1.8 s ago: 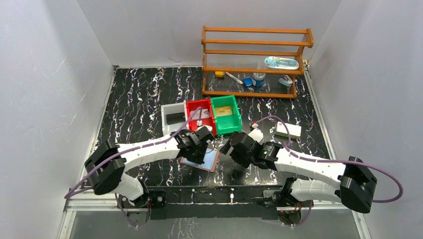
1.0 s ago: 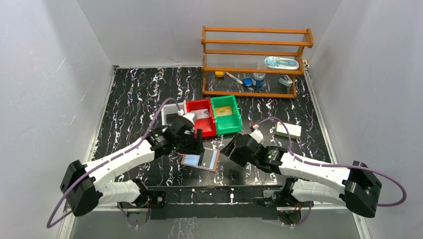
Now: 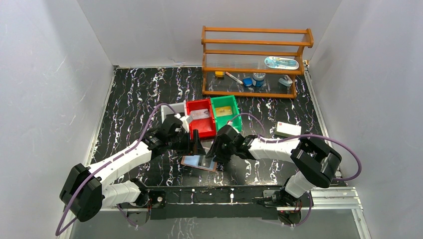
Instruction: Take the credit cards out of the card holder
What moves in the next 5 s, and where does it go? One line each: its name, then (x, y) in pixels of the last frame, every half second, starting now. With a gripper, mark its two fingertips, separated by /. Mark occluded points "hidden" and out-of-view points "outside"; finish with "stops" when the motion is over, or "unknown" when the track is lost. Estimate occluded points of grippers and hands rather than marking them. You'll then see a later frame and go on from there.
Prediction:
black credit card: (206, 160) (206, 160) (206, 159) (206, 159) (205, 158) (202, 159) (201, 159) (199, 158) (195, 154) (188, 146) (191, 144)
robot's left gripper: (194, 153)/(205, 153) (198, 155)/(206, 154) (198, 160)/(205, 159) (201, 161)/(204, 161) (201, 161)/(201, 161) (199, 163)/(199, 162) (198, 163)/(199, 163) (198, 162)/(198, 162) (192, 159)/(193, 159) (184, 146)/(184, 146) (189, 149)/(190, 149)
robot's right gripper: (207, 156)/(214, 160) (208, 157)/(214, 160) (209, 157)/(214, 161) (208, 157)/(214, 161) (208, 157)/(214, 160) (201, 156)/(209, 159) (200, 160)/(207, 163) (202, 159)/(208, 162) (204, 158)/(211, 161) (210, 149)/(220, 154) (207, 148)/(214, 152)

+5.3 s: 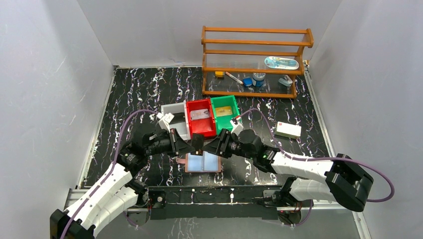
robot's left gripper: (195, 148)/(195, 148) (198, 147)/(198, 147) (201, 143)/(202, 143) (198, 140)/(198, 140) (180, 124)/(181, 124) (172, 122)/(172, 123) (173, 115)/(173, 116) (172, 115)/(172, 116) (173, 116)/(173, 117) (171, 113)/(174, 119) (167, 108)/(173, 120)
robot's right gripper: (203, 147)/(208, 150) (202, 143)/(203, 143) (202, 142)/(202, 142) (203, 144)/(205, 145) (209, 144)/(215, 147) (212, 144)/(217, 147) (216, 142)/(222, 146) (220, 142)/(226, 146) (223, 142)/(230, 148) stops

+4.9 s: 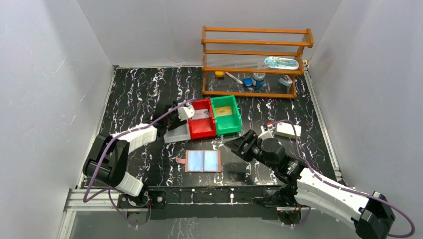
robot's left gripper: (168, 109)/(174, 119) (165, 106)/(174, 118) (155, 102)/(175, 111) (156, 125)/(175, 126) (146, 134)/(166, 131) (145, 134)/(165, 131) (145, 134)/(165, 132) (146, 134)/(166, 132) (146, 134)/(166, 132) (148, 134)/(167, 133) (150, 134)/(169, 132)
robot's right gripper: (226, 143)/(232, 149) (225, 143)/(231, 149) (217, 140)/(226, 145) (201, 148)/(213, 151) (187, 158)/(202, 158) (187, 160)/(202, 159) (190, 163)/(202, 161) (195, 162)/(202, 161) (191, 161)/(204, 160) (192, 157)/(208, 156) (202, 159)/(218, 159)

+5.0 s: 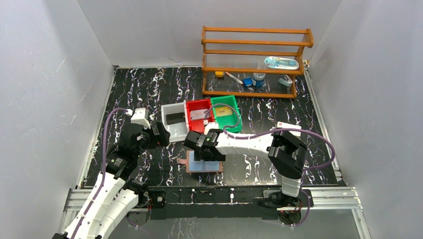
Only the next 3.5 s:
robot's left gripper: (150, 134)/(169, 133) (150, 134)/(169, 133) (150, 134)/(169, 133) (150, 134)/(170, 133) (150, 134)/(170, 133) (146, 135)/(166, 131) (126, 118)/(148, 109) unknown
robot's right gripper: (202, 158)/(218, 159) (202, 161)/(218, 161) (206, 161)/(216, 161) (204, 161)/(220, 160) (210, 160)/(218, 160) (203, 145)/(222, 145) (233, 111)/(253, 113) unknown

